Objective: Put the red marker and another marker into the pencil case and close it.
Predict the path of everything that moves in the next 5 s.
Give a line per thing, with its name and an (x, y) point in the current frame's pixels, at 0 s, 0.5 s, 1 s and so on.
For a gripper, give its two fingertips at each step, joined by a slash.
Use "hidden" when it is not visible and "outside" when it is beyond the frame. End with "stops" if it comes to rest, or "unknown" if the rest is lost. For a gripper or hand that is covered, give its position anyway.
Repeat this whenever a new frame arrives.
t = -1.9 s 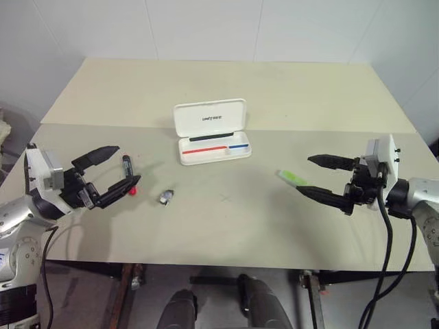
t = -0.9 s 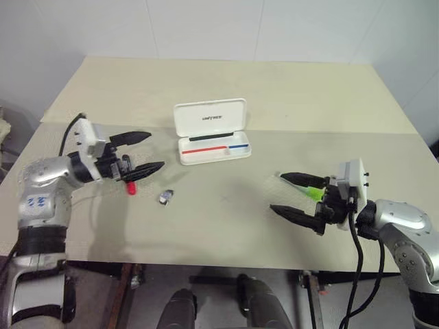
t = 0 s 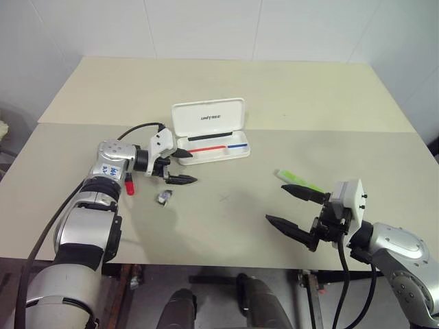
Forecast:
white pencil case: (211, 132) (208, 130) (205, 129) (205, 123) (219, 134) (232, 158) (238, 170) (238, 175) stops
left gripper: (193, 156)/(198, 180) (194, 156)/(198, 173) (194, 157)/(198, 166) (197, 154)/(200, 159) (201, 167)/(203, 173) (207, 188)/(208, 194) (212, 198)/(212, 207) (219, 194)/(215, 220) (227, 190)/(224, 225) (217, 169)/(228, 204) (141, 155)/(171, 168)
right gripper: (281, 186)/(265, 216) (282, 183)/(266, 213) (284, 180)/(267, 210) (285, 176)/(269, 206) (293, 168)/(279, 200) (302, 168)/(290, 202) (303, 170)/(292, 205) (302, 166)/(290, 201) (299, 165)/(287, 199) (289, 165)/(280, 201) (277, 160)/(273, 195)

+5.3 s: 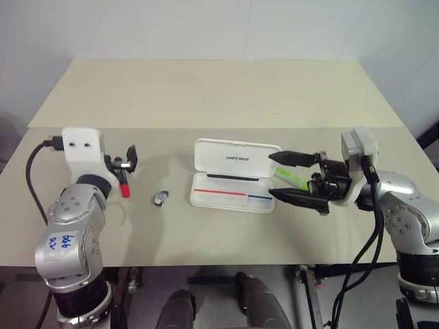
red and black marker: (123, 177) (122, 177) (119, 178) (117, 178) (99, 129) (189, 112) (228, 162) (237, 175) (237, 178) (236, 181) (233, 182)
left gripper: (90, 147)/(134, 145) (95, 170)/(127, 169) (101, 171)/(123, 171) (108, 172)/(119, 173) (91, 128)/(103, 128) (184, 110)/(189, 120) (228, 158)/(230, 167) (240, 170)/(240, 178) (242, 162)/(245, 181) (243, 151)/(248, 184) (222, 154)/(229, 194)
right gripper: (268, 156)/(268, 191) (271, 170)/(269, 203) (273, 167)/(269, 200) (275, 164)/(269, 196) (277, 161)/(269, 193) (286, 162)/(276, 194) (298, 169)/(284, 201) (301, 173)/(286, 204) (303, 173)/(287, 203) (304, 172)/(288, 201) (305, 161)/(288, 185)

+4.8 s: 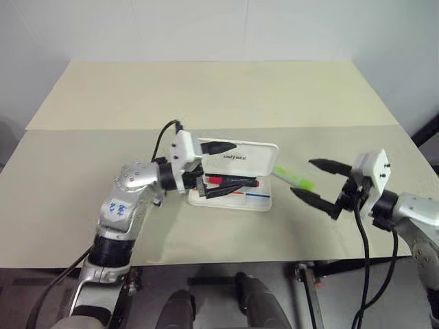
white pencil case: (233, 175) (231, 175) (228, 175) (225, 174) (222, 173) (222, 173) (226, 174) stops
red and black marker: (233, 182) (232, 182) (230, 182) stops
green highlighter: (293, 179) (292, 178) (289, 177) (287, 172) (285, 168) (288, 131) (255, 110) (225, 174) (212, 196) (210, 197) (209, 198)
small wrapped eraser: (158, 199) (157, 199) (155, 200) (152, 200) stops
left gripper: (237, 145)/(244, 184) (205, 165)/(212, 205) (181, 173)/(188, 213) (179, 170)/(186, 211) (178, 167)/(185, 208) (178, 167)/(185, 208) (159, 165)/(167, 205) (144, 168)/(153, 207) (139, 168)/(148, 207) stops
right gripper: (309, 161)/(289, 188) (301, 160)/(286, 183) (297, 161)/(283, 180) (295, 164)/(284, 178) (293, 167)/(284, 175) (296, 132)/(286, 141) (270, 112)/(259, 126) (234, 169)/(231, 185) (217, 190)/(216, 204) (214, 190)/(213, 204) (215, 188)/(216, 214)

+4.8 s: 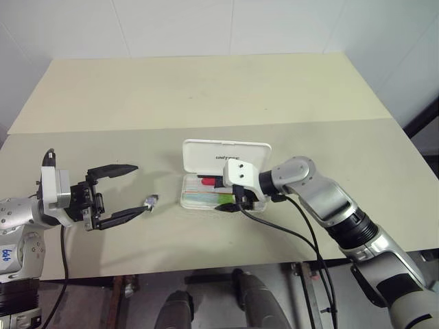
small wrapped eraser: (151, 202) (151, 202) (151, 202) (151, 202) (151, 202) (152, 201) (153, 200) (148, 195) (147, 179) (174, 169) (216, 176)
left gripper: (139, 167)/(148, 207) (141, 169)/(152, 209) (143, 169)/(154, 209) (131, 173)/(153, 200) (119, 178)/(153, 191) (133, 186)/(162, 197) (140, 193)/(166, 203) (142, 193)/(158, 198) (141, 179)/(153, 182) (170, 166)/(179, 173) (212, 172)/(218, 181)
right gripper: (214, 187)/(214, 208) (216, 190)/(218, 223) (213, 188)/(215, 221) (233, 183)/(234, 217) (253, 177)/(254, 213) (255, 175)/(254, 211) (257, 175)/(254, 210) (258, 174)/(255, 209) (258, 172)/(255, 208) (269, 176)/(265, 211) (294, 195)/(289, 231)

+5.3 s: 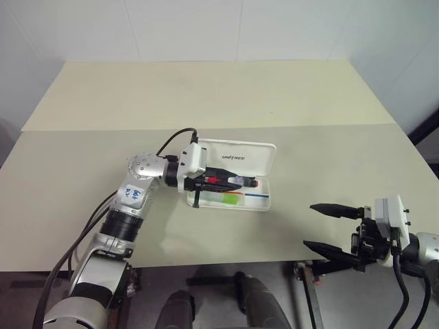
white pencil case: (231, 175) (231, 175) (231, 175) (231, 175) (231, 175) (231, 175) (232, 175) (232, 175) (233, 175) (233, 177) (233, 185)
small wrapped eraser: (241, 181) (250, 183) (258, 187) (256, 197) (254, 203) stops
left gripper: (238, 176)/(241, 186) (250, 178)/(253, 188) (259, 180)/(261, 192) (263, 180)/(262, 204) (265, 176)/(262, 209) (258, 156)/(259, 195) (229, 133)/(235, 165) (204, 132)/(208, 150) (178, 130)/(180, 134) (198, 138)/(200, 139) (213, 153)/(215, 154)
right gripper: (309, 206)/(303, 242) (323, 195)/(313, 229) (327, 186)/(316, 220) (327, 186)/(315, 218) (324, 187)/(312, 217) (320, 185)/(308, 215) (315, 180)/(304, 211) (310, 175)/(299, 206) (305, 171)/(294, 201) (301, 170)/(291, 201) (306, 165)/(300, 199)

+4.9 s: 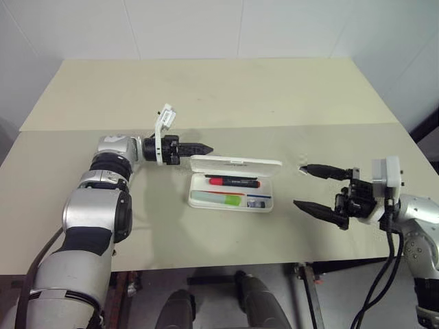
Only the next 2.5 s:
white pencil case: (234, 183) (231, 191) (227, 192) stops
left gripper: (212, 149)/(213, 150) (218, 169)/(219, 171) (215, 195)/(217, 197) (216, 195)/(217, 197) (226, 181)/(227, 183) (200, 157)/(202, 167)
right gripper: (300, 168)/(293, 202) (333, 155)/(329, 191) (327, 156)/(323, 192) (323, 157)/(318, 192) (320, 149)/(313, 184) (318, 143)/(311, 176)

